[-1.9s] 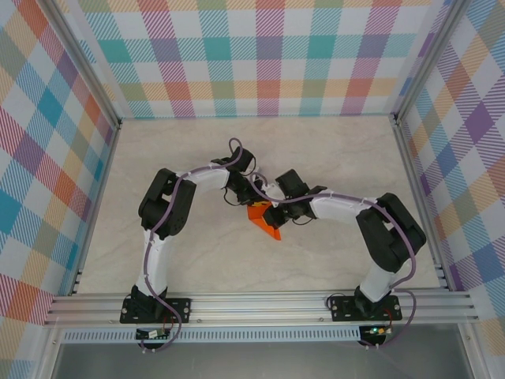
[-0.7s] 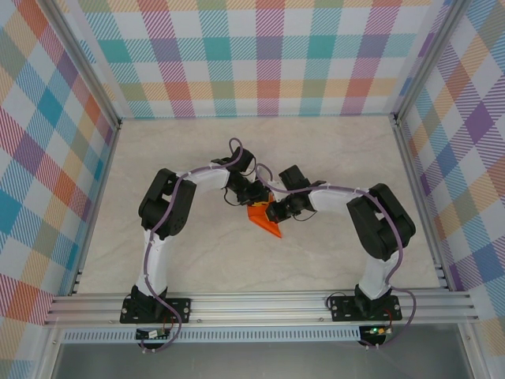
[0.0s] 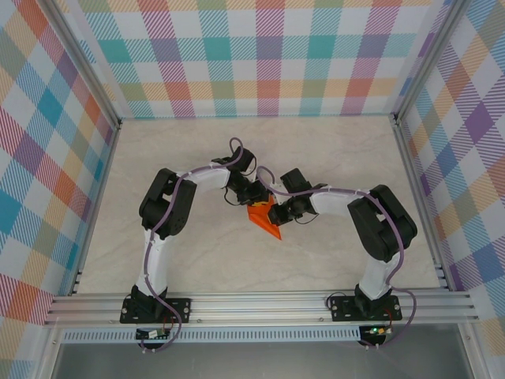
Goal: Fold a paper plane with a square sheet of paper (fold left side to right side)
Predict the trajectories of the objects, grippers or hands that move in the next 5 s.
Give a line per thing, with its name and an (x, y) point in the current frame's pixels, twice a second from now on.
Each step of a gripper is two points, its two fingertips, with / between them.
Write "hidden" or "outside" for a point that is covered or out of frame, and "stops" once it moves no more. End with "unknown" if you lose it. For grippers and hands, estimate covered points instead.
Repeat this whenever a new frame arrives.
robot's left gripper: (265, 204)/(268, 203) (265, 204)/(268, 204) (265, 204)/(268, 203) (265, 204)/(270, 202) (252, 189)/(259, 186) (255, 208)/(256, 207) (262, 218)/(263, 218) (259, 222)/(261, 222) stops
robot's right gripper: (270, 219)/(270, 219) (270, 218)/(270, 218) (270, 217)/(270, 217) (270, 219)/(270, 219) (270, 219)/(270, 219) (270, 219)/(270, 219) (270, 219)/(270, 219) (270, 219)/(270, 219) (270, 210)/(278, 208) (265, 224)/(269, 224) (266, 233)/(269, 233)

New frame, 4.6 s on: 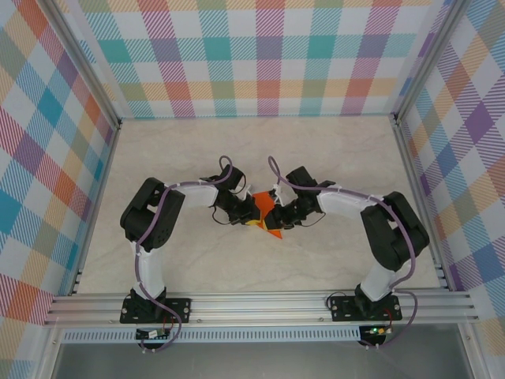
robot's left gripper: (260, 222)/(260, 222) (260, 222)/(260, 222) (260, 222)/(260, 222) (260, 222)/(260, 222) (260, 223)/(260, 223) (260, 223)/(260, 223) (259, 223)/(260, 223) (256, 221)/(259, 220) (270, 225)/(271, 225) (274, 236)/(274, 235) (272, 235)/(273, 234)
robot's right gripper: (265, 228)/(268, 228) (267, 234)/(270, 234) (270, 235)/(272, 235) (273, 237)/(273, 237) (279, 242)/(279, 242) (286, 239)/(286, 239) (278, 239)/(278, 239) stops

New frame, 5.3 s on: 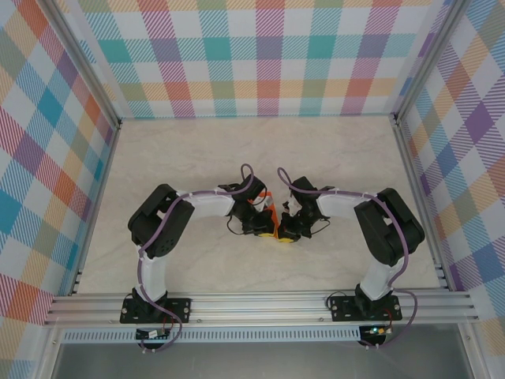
robot's left gripper: (271, 233)/(271, 233) (253, 221)/(254, 221) (237, 216)/(240, 215) (226, 208)/(238, 201) (242, 217)/(254, 210) (251, 211)/(260, 206) (257, 209)/(260, 207) (257, 208)/(261, 206) (258, 206)/(262, 203) (251, 206)/(258, 202) (234, 186)/(246, 176)
robot's right gripper: (280, 241)/(280, 241) (280, 241)/(280, 241) (279, 239)/(280, 239) (278, 212)/(293, 213) (276, 214)/(290, 214) (277, 215)/(291, 215) (284, 210)/(303, 206) (266, 236)/(282, 226) (263, 227)/(275, 219) (267, 224)/(274, 220) (269, 226)/(274, 223)

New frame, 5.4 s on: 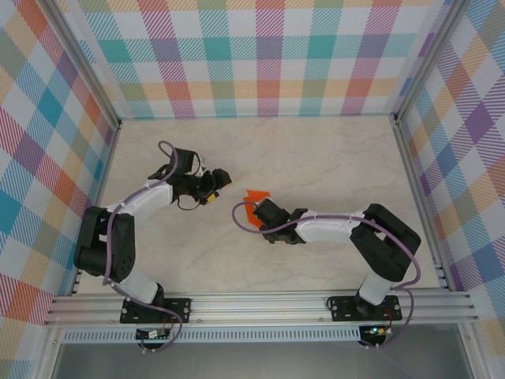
robot's left gripper: (218, 194)/(230, 183) (227, 217)/(240, 207) (244, 219)/(255, 212) (256, 216)/(264, 210) (260, 216)/(267, 211) stops
robot's right gripper: (270, 228)/(275, 225) (269, 232)/(274, 229) (271, 231)/(275, 229) (270, 232)/(273, 231) (270, 232)/(273, 230) (268, 232)/(273, 230) (278, 215)/(287, 214) (270, 206)/(275, 208) (269, 208)/(272, 210) (272, 210)/(272, 210) (273, 212)/(273, 212)

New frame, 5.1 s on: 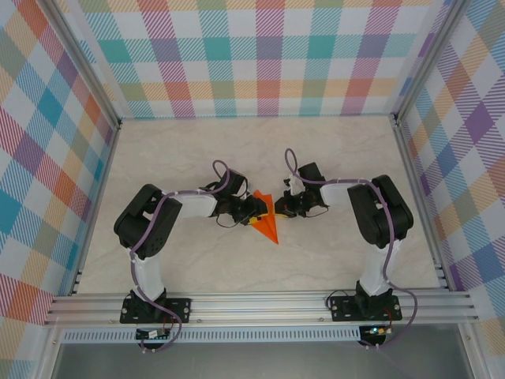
robot's left gripper: (261, 219)/(268, 214) (261, 219)/(268, 214) (261, 219)/(268, 214) (263, 211)/(270, 207) (268, 208)/(272, 206) (265, 212)/(269, 210) stops
robot's right gripper: (273, 213)/(273, 213) (272, 212)/(272, 212) (272, 213)/(272, 213) (272, 213)/(272, 213) (272, 213)/(272, 213) (272, 213)/(272, 213) (271, 210)/(277, 211) (268, 223)/(272, 224) (266, 233)/(270, 233) (269, 234)/(273, 234) (271, 235)/(276, 235)

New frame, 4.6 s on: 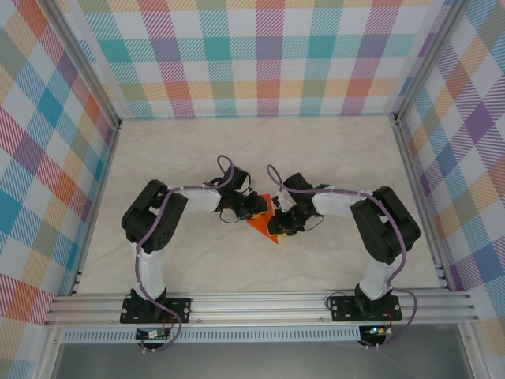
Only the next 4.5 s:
robot's left gripper: (264, 214)/(267, 212) (264, 214)/(267, 212) (264, 214)/(267, 212) (264, 214)/(267, 212) (264, 214)/(267, 212) (264, 214)/(267, 212) (264, 214)/(267, 212) (262, 213)/(266, 211) (255, 204)/(258, 201) (240, 182)/(244, 180)

